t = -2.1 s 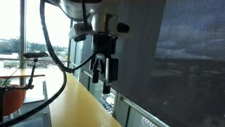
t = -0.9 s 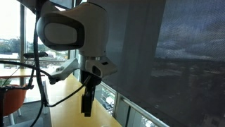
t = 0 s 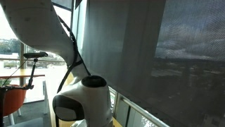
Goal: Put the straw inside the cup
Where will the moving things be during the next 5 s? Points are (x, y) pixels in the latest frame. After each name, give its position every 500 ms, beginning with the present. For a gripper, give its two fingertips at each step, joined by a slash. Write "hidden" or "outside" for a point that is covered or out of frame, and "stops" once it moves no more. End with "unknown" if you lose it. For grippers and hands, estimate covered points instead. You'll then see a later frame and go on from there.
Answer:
gripper: outside outside outside outside outside outside outside outside outside outside (81, 111)/(82, 110)

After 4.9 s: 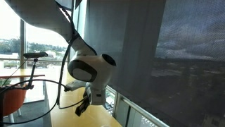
clear plastic straw: (86, 119) (89, 119) (94, 123) (96, 125) hidden hidden hidden hidden hidden hidden hidden
gripper: (81, 113)/(82, 112) (84, 112)/(85, 111) (90, 114)/(91, 113) (91, 118)/(92, 117) (94, 120)/(94, 119) (96, 121)/(96, 120) (94, 120)/(95, 119) (95, 119)/(96, 118) (96, 117)/(97, 116) (96, 117)/(97, 116) (97, 120)/(98, 119)

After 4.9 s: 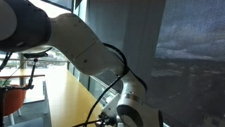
gripper: (97, 119)/(97, 118) (97, 122)/(98, 121) (98, 124)/(100, 122) outside/(104, 118) (95, 119)/(103, 108) (90, 107)/(97, 97) (89, 102)/(92, 93) (100, 107)/(99, 97) (102, 113)/(100, 102) (103, 116)/(100, 106) (106, 115)/(103, 105)

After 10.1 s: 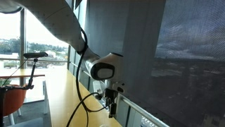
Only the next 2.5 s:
gripper: (110, 117)/(107, 107) (106, 118)/(103, 108) (103, 118)/(100, 108) (105, 121)/(102, 110) (109, 120)/(106, 109) (112, 116)/(109, 105)

